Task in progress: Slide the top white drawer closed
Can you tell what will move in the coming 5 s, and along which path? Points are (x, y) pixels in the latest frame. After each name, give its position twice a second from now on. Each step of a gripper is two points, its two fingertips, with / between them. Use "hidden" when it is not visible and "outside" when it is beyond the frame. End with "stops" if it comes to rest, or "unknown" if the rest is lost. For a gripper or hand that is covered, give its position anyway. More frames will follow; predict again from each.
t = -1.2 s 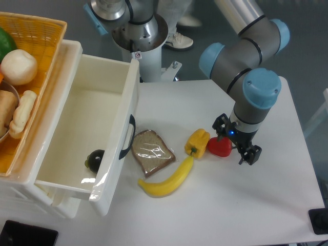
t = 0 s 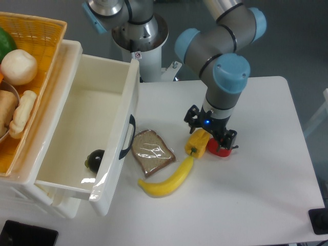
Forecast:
top white drawer: (89, 131) (89, 131) (89, 131) (89, 131) (87, 131) (83, 130) (76, 129) (67, 127) (60, 126) (55, 125) (55, 125)
dark round mangosteen: (96, 161) (96, 161) (96, 161) (96, 161) (94, 160) (88, 159) (77, 157) (64, 154) hidden hidden hidden
gripper: (217, 148)/(194, 131) (195, 150)/(182, 143) (173, 152)/(173, 152) (155, 149)/(155, 149) (137, 139)/(137, 139) (129, 136)/(129, 136) (118, 134)/(118, 134) (103, 130)/(103, 130) (91, 129)/(91, 129) (85, 128)/(85, 128) (127, 140)/(108, 128)

